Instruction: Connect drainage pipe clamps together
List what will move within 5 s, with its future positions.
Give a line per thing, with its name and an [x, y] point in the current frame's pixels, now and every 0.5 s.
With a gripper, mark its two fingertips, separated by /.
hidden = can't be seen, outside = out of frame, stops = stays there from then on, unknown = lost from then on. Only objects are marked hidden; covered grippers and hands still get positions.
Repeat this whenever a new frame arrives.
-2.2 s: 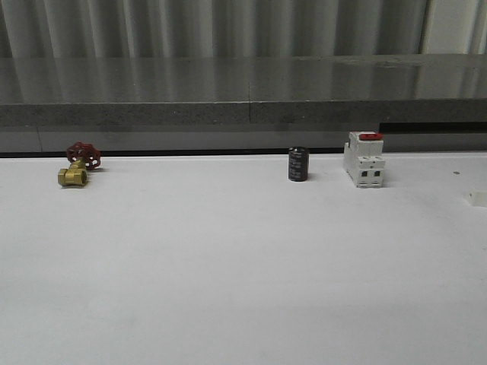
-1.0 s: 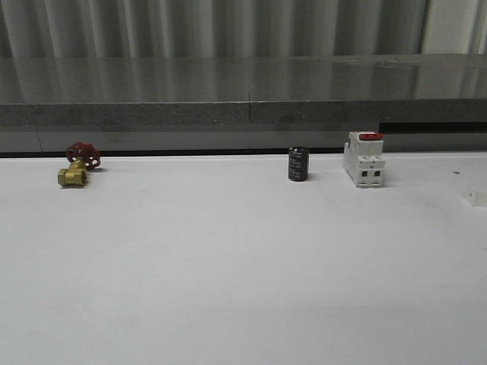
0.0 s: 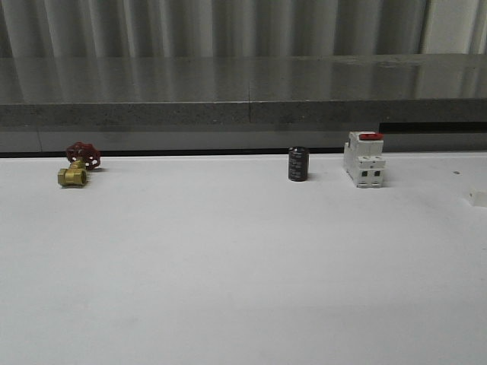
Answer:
white half-ring pipe clamp: hidden hidden hidden hidden hidden [6, 157] [123, 176] [153, 211] [170, 231] [171, 235] [172, 237]
robot's left gripper: outside outside outside outside outside outside [81, 182]/[94, 181] [138, 225]/[151, 225] [137, 239]/[150, 238] [115, 237]/[166, 236] [98, 72]/[152, 71]

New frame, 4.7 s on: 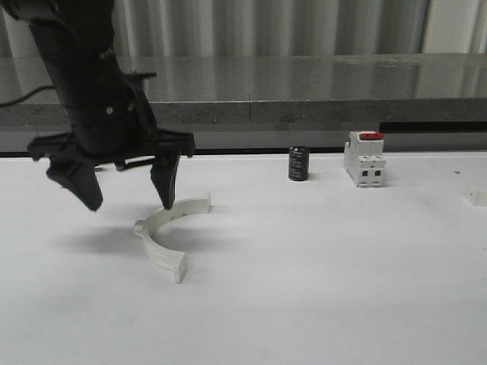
white half-ring pipe clamp: [479, 198] [479, 198] [479, 198] [479, 198] [479, 198] [479, 198] [479, 198] [479, 198] [479, 198] [477, 193] [422, 188]
robot's left gripper: [109, 201]/[162, 201] outside outside stops
robot's right gripper: outside outside outside outside outside outside outside outside outside outside [467, 190]/[485, 193]

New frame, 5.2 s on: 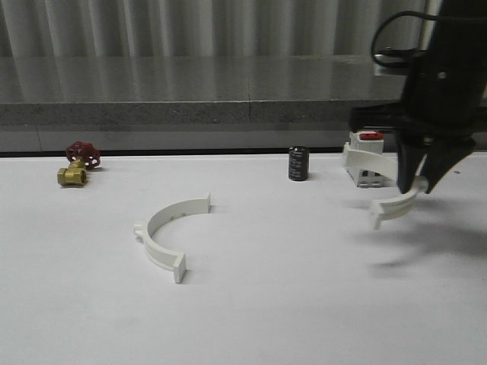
white half-ring pipe clamp: [386, 186] [335, 202] [285, 218] [234, 234] [228, 231] [221, 237] stops
robot's right gripper: [410, 189]/[430, 190] [290, 214]/[308, 214] [255, 233]/[273, 234] [254, 233]/[272, 234] [248, 231]/[265, 232] [242, 236]/[262, 239] [229, 230]/[265, 235] [238, 144]/[274, 145] [381, 30]/[425, 26] outside outside

